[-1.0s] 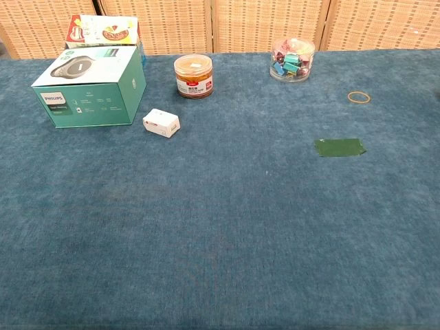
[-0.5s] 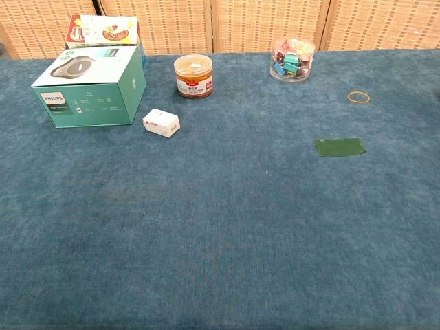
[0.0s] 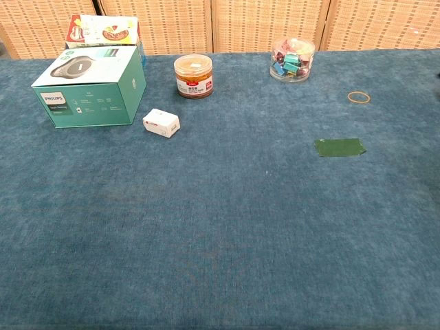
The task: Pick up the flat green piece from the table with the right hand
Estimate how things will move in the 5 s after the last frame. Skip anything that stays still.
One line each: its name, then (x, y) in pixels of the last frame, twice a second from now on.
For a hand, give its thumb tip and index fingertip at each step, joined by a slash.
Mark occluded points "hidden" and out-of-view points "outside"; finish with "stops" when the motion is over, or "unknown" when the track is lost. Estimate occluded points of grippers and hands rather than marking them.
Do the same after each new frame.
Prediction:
right robot hand: outside (393, 159)/(346, 89) (370, 159)/(327, 99) (355, 159)/(315, 104) (350, 158)/(313, 106) (346, 152)/(314, 102) (347, 151)/(319, 109) (357, 153)/(327, 119) (366, 154)/(335, 124) (361, 153)/(335, 129) (356, 148)/(338, 133)

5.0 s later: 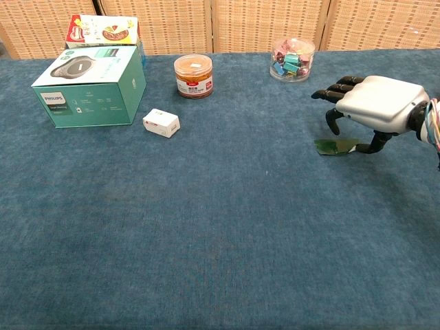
green tape strip: (338, 146) (337, 146) (337, 146) (337, 146) (337, 146) (336, 146) (333, 145) (323, 140) (310, 123) (360, 107) hidden
right robot hand: (356, 148)/(338, 133) (355, 148)/(341, 136) (353, 147)/(343, 139) (352, 147)/(345, 141) (350, 146)/(345, 143) (348, 145)/(344, 144) (339, 143)/(337, 141) (320, 140)/(318, 138) (307, 113)/(304, 111) (354, 87)/(322, 28) outside

